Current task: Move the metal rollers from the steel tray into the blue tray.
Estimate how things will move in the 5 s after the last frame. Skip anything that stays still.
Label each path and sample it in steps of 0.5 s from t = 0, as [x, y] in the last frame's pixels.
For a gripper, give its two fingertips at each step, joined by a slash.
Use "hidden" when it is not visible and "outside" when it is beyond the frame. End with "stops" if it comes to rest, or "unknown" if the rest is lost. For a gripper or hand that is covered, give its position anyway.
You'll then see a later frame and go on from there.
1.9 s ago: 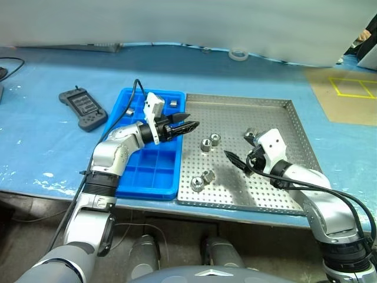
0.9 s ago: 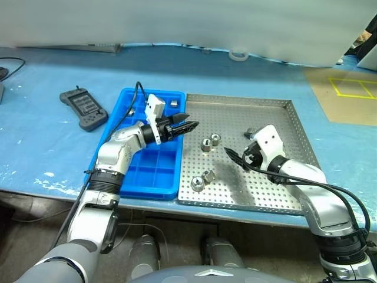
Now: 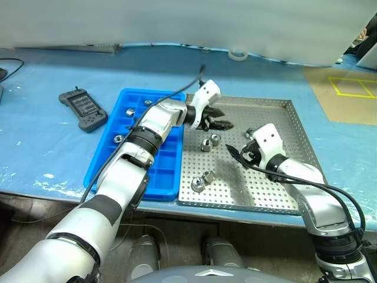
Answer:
metal roller: [206, 145] [206, 145] [207, 146] [210, 141] [217, 134] [219, 138] [220, 145] [221, 145] [216, 143] [190, 133] [164, 123]
metal roller: [216, 139] [216, 139] [216, 142] [221, 137] [229, 130] [232, 133] [234, 141] [235, 142] [236, 142] [238, 134] [241, 127]
left gripper: [225, 114]/[234, 126] [211, 141]/[206, 152] [210, 142]/[206, 152] [215, 137]/[214, 147] [223, 130]/[227, 141] [225, 134]/[231, 145] [227, 140]/[232, 152] [228, 140]/[233, 152] [223, 138]/[228, 149] [197, 128]/[202, 138] [171, 118]/[175, 127]
right gripper: [225, 144]/[246, 133] [227, 149]/[250, 141] [225, 146]/[247, 139] [224, 143]/[244, 131] [224, 143]/[243, 123] [226, 147]/[239, 124] [227, 147]/[235, 128] [228, 147]/[234, 132] [230, 146]/[236, 133] [232, 138]/[239, 126] [234, 130]/[243, 119]

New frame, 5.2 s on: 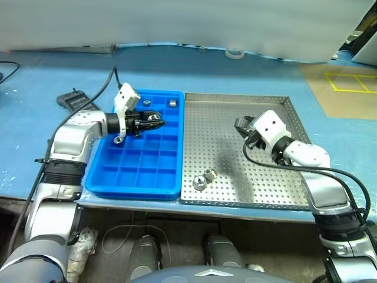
metal roller: [154, 120] [130, 137] [114, 158] [118, 168] [118, 167] hidden hidden hidden [111, 170] stops
metal roller: [242, 124] [231, 119] [219, 119] [220, 121] [221, 120] [223, 115] [227, 122] [227, 125] [224, 122] stops
metal roller: [200, 183] [205, 183] [208, 184] [205, 184] [203, 184] stops
metal roller: [210, 175] [216, 176] [219, 177] [216, 177] [215, 177] stops
left gripper: [161, 114]/[165, 123] [136, 131]/[142, 139] [118, 149]/[127, 158] [118, 143]/[130, 156] [150, 127]/[161, 140] [205, 120]/[215, 130] [216, 126]/[223, 139] [218, 124]/[225, 136] [224, 117]/[232, 124] stops
right gripper: [235, 126]/[244, 117] [226, 121]/[234, 112] [213, 121]/[221, 112] [214, 124]/[222, 114] [215, 123]/[223, 112] [217, 119]/[224, 107] [221, 126]/[229, 114] [222, 130]/[229, 118] [220, 129]/[225, 115] stops

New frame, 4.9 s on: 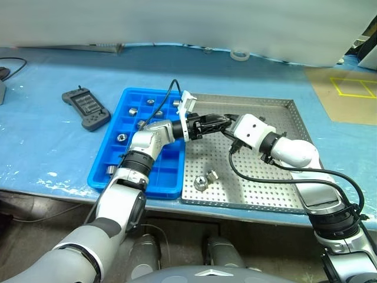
metal roller: [111, 170] [111, 170] [111, 170] [114, 169] [118, 167] [121, 166] [120, 166] [119, 167] [115, 168] hidden hidden
metal roller: [223, 121] [222, 120] [221, 115] [197, 120] [161, 134] [136, 147] [142, 153] [140, 156] [135, 157] stops
left gripper: [224, 117]/[232, 123] [223, 116]/[231, 121] [222, 110]/[229, 115] [198, 116]/[205, 120] [163, 130]/[169, 135] [138, 143]/[144, 149] [138, 143]/[151, 154] [166, 120]/[174, 134] [175, 126]/[183, 140] [186, 132]/[193, 147] [188, 134]/[195, 149]
right gripper: [219, 129]/[224, 114] [218, 127]/[223, 113] [212, 124]/[225, 103] [206, 125]/[219, 102] [200, 127]/[211, 105] [196, 129]/[205, 107] [197, 131]/[207, 110] [217, 149]/[224, 127] [223, 185]/[225, 159] [221, 182]/[225, 158] [209, 181]/[211, 162]

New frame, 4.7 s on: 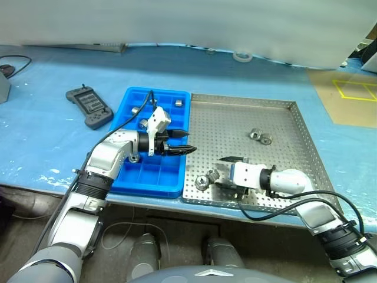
metal roller: [202, 183] [197, 179] [202, 168] [213, 149] [214, 130] [210, 124] [208, 123] [208, 122] [192, 113] [168, 107] [155, 132]
metal roller: [213, 175] [208, 173] [214, 165] [225, 148] [227, 130] [224, 123] [223, 122] [223, 122] [224, 124] stops
left gripper: [190, 134]/[197, 149] [186, 135]/[194, 149] [189, 133]/[197, 146] [195, 129]/[204, 141] [203, 116]/[210, 122] [210, 111]/[216, 116] [213, 117]/[221, 122] [213, 118]/[220, 121] [196, 107]/[202, 111] [172, 101]/[176, 105] [160, 126]/[163, 134]
right gripper: [214, 183]/[219, 159] [205, 180]/[207, 164] [209, 171]/[212, 158] [220, 152]/[224, 141] [221, 134]/[226, 121] [219, 128]/[223, 114] [218, 128]/[221, 113] [217, 128]/[221, 113] [218, 129]/[222, 116] [218, 131]/[223, 118] [215, 129]/[221, 118]

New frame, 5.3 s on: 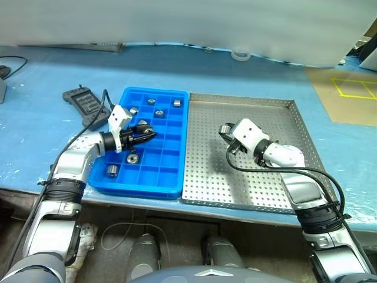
metal roller: [148, 132] [153, 141] [157, 142] [156, 143] hidden hidden hidden hidden hidden [156, 143] [159, 142]
metal roller: [225, 130] [225, 134] [224, 133] [216, 121] [214, 124] [215, 125] [216, 125] [214, 125] [190, 121] [163, 122] [170, 131]
left gripper: [153, 127]/[157, 134] [158, 135]/[162, 143] [160, 116]/[168, 129] [204, 121]/[214, 130] [211, 121]/[219, 129] [213, 121]/[221, 130] [216, 121]/[224, 124] [215, 121]/[223, 125] [193, 116]/[199, 122] [167, 117]/[172, 125] [173, 126]/[178, 133]
right gripper: [219, 134]/[226, 123] [219, 137]/[226, 127] [218, 137]/[225, 127] [211, 126]/[215, 112] [210, 130]/[212, 116] [211, 132]/[212, 117] [211, 133]/[213, 118] [210, 133]/[212, 119] [211, 134]/[218, 116] [211, 134]/[221, 115] [204, 129]/[215, 111]

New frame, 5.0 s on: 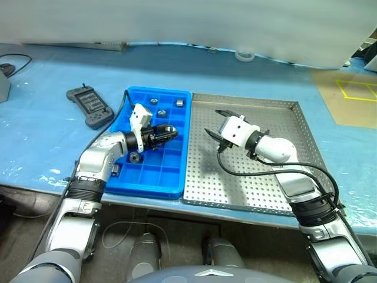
metal roller: [170, 131] [158, 114] [160, 112] [173, 121] [176, 128] [177, 129] [177, 129] [177, 129] [177, 129] hidden hidden
metal roller: hidden hidden hidden hidden hidden [257, 134] [259, 134] [260, 135] [259, 134] [240, 129] [221, 124]
metal roller: hidden hidden hidden hidden hidden hidden [267, 139] [267, 140] [266, 141] [248, 135] [230, 130]
left gripper: [173, 126]/[178, 133] [160, 110]/[167, 116] [162, 108]/[168, 113] [174, 116]/[181, 122] [175, 119]/[183, 127] [174, 115]/[182, 123] [178, 115]/[186, 123] [179, 117]/[188, 126] [182, 120]/[191, 127] [187, 118]/[196, 124] [193, 116]/[202, 121]
right gripper: [204, 129]/[215, 111] [207, 131]/[217, 113] [209, 133]/[219, 115] [210, 135]/[220, 117] [220, 135]/[230, 120] [241, 132]/[255, 126] [255, 136]/[269, 131] [257, 141]/[269, 135] [259, 144]/[270, 137] [242, 139]/[252, 131] [225, 134]/[232, 125]

